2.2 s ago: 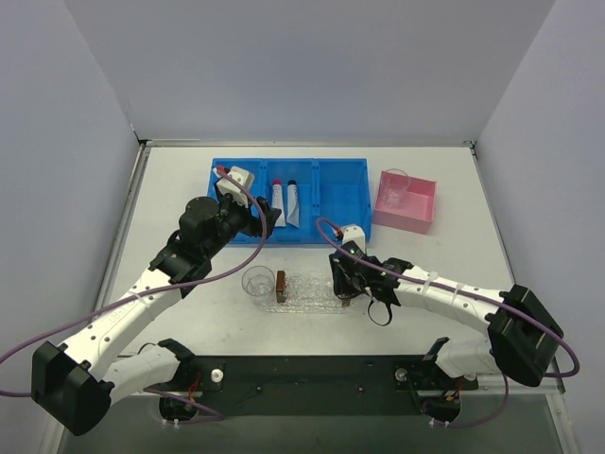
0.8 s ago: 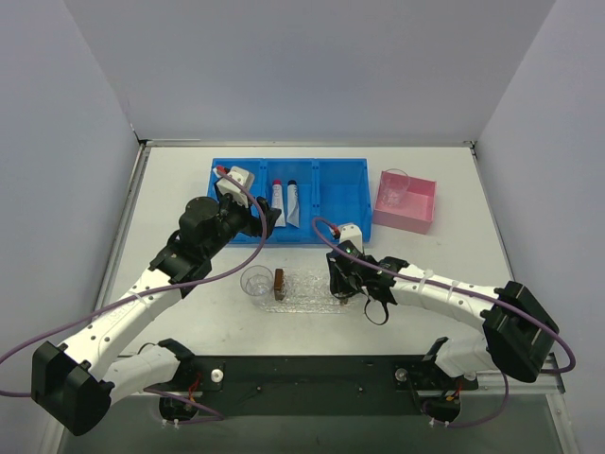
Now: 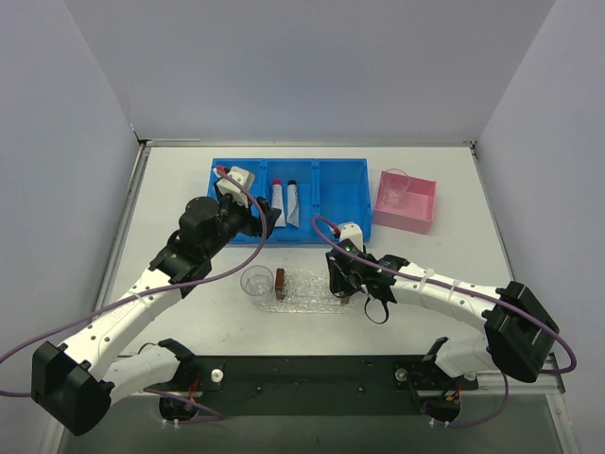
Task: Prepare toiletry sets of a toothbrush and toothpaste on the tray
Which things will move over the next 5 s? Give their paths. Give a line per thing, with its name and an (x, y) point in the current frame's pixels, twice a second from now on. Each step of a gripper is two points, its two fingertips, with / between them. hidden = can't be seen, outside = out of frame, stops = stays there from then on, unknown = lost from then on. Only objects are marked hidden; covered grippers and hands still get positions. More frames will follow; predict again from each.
clear plastic cup: (394, 187) (394, 187) (394, 187) (394, 187) (394, 187) (394, 187) (394, 187) (394, 187) (394, 189) (405, 172) (381, 224)
robot's right gripper: (335, 281)/(348, 278) (335, 281)/(347, 277) (333, 282)/(347, 278) (331, 277)/(351, 272) (370, 223)/(389, 223) (406, 187)/(422, 190) (405, 182)/(416, 185) (406, 188)/(409, 189) (409, 188)/(409, 188) (421, 173)/(421, 173) (396, 217)/(396, 217)

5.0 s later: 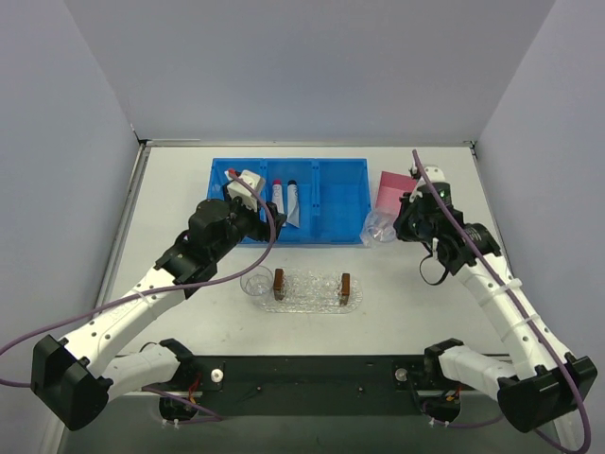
clear plastic cup: (379, 228) (372, 273) (369, 283) (363, 286) stops
robot's left gripper: (259, 203)/(286, 215) (258, 202)/(285, 214) (254, 199)/(282, 212) (255, 201)/(283, 213) (254, 201)/(282, 213) (254, 201)/(282, 213) (254, 201)/(282, 213) (254, 201)/(282, 213) (256, 202)/(283, 214) (274, 198)/(292, 203) (282, 203)/(299, 207)
robot's right gripper: (395, 224)/(395, 224) (389, 268)/(389, 268) (384, 280)/(384, 280) (378, 285)/(378, 285) (373, 283)/(373, 283) (373, 282)/(373, 282) (371, 283)/(378, 283) (367, 279)/(382, 279) (363, 273)/(381, 273) (365, 258)/(384, 257) (373, 257)/(392, 257)

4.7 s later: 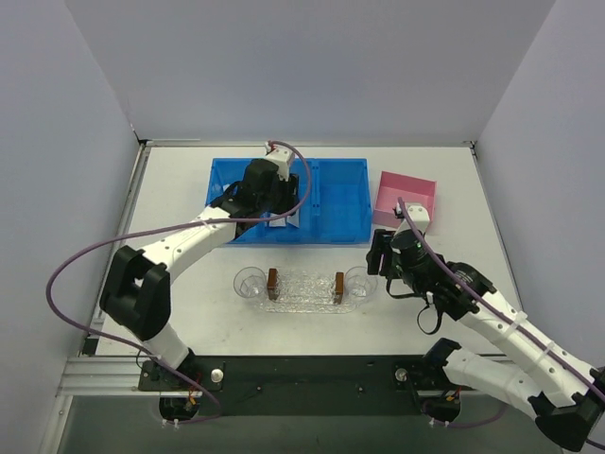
white toothpaste tube with black cap: (293, 203) (293, 203) (293, 203) (295, 203) (298, 204) (294, 200) (284, 197) (281, 214) hidden hidden hidden
robot's left gripper: (281, 197)/(299, 201) (278, 206)/(296, 209) (282, 214)/(299, 218) (283, 218)/(296, 221) (294, 220)/(296, 220) (295, 212)/(295, 212) (291, 210)/(291, 210) (289, 239)/(289, 239) stops
robot's right gripper: (368, 257)/(387, 256) (373, 261)/(392, 261) (372, 261)/(391, 261) (371, 262)/(390, 262) (371, 263)/(389, 262) (371, 260)/(390, 259) (351, 245)/(370, 236) (303, 254)/(315, 241) (291, 252)/(298, 243) (290, 245)/(290, 245) (291, 245)/(291, 245)

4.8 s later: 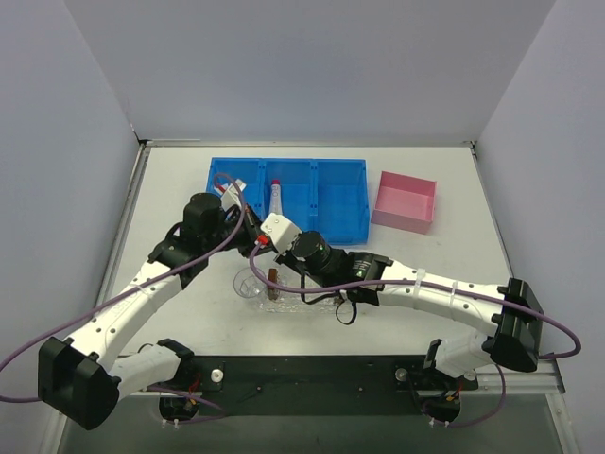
white toothpaste tube with black cap: hidden hidden hidden (317, 234) (309, 251) (303, 261) (303, 262) (304, 257) (308, 268) stops
robot's left gripper: (288, 242)/(288, 242) (291, 237)/(293, 235) (290, 234)/(298, 231) (295, 223)/(304, 233) (308, 228)/(310, 244) (320, 246)/(318, 258) (320, 248)/(318, 260) (323, 257)/(322, 263) (323, 270)/(322, 275) (323, 278)/(323, 283) (323, 279)/(323, 283)
robot's right gripper: (289, 244)/(289, 244) (301, 241)/(302, 241) (315, 233)/(315, 233) (322, 224)/(322, 224) (315, 241)/(315, 241) (312, 245)/(312, 245) (313, 245)/(313, 245) (316, 237)/(316, 237) (327, 232)/(334, 227) (320, 253)/(328, 247) (317, 257)/(321, 254)

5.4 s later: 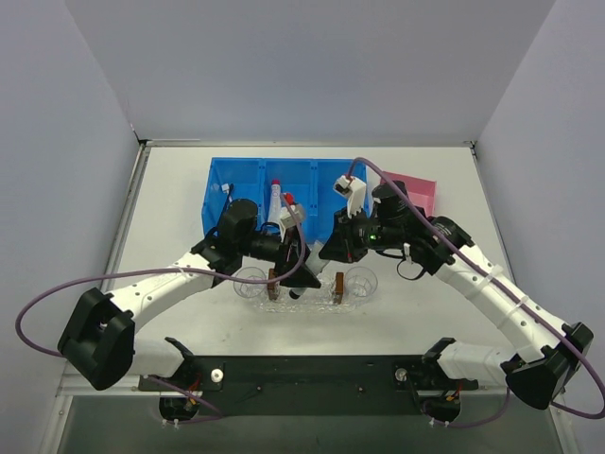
white toothpaste tube with black cap: (309, 270) (331, 249) (304, 254) (289, 259) (286, 264) (286, 266) hidden hidden hidden hidden hidden
robot's left gripper: (322, 269)/(321, 284) (251, 190)/(267, 199) (192, 192)/(215, 189) (193, 198)/(219, 198) stops
robot's right gripper: (320, 253)/(320, 253) (341, 240)/(341, 240) (301, 248)/(301, 248) (288, 250)/(288, 250) (288, 251)/(288, 251) (287, 256)/(287, 256) (285, 259)/(285, 259) stops

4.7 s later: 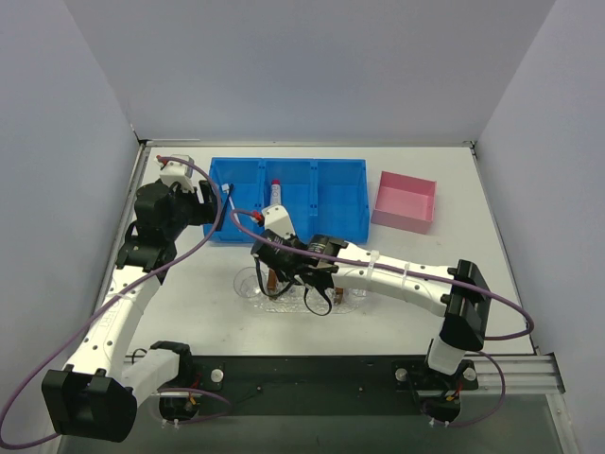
robot's left gripper: (195, 198)/(221, 199) (195, 198)/(221, 199) (195, 198)/(221, 199) (197, 199)/(221, 200) (240, 203)/(259, 208) (273, 195)/(288, 200) (273, 198)/(288, 203) (272, 206)/(287, 211) (280, 208)/(292, 213) (277, 207)/(292, 213) (273, 189)/(291, 195)
robot's right gripper: (284, 264)/(284, 264) (282, 264)/(285, 262) (277, 265)/(289, 260) (269, 268)/(286, 259) (317, 232)/(336, 228) (345, 231)/(363, 230) (344, 232)/(362, 231) (346, 235)/(363, 234) (346, 235)/(363, 234) (344, 237)/(361, 236) (342, 237)/(359, 236)

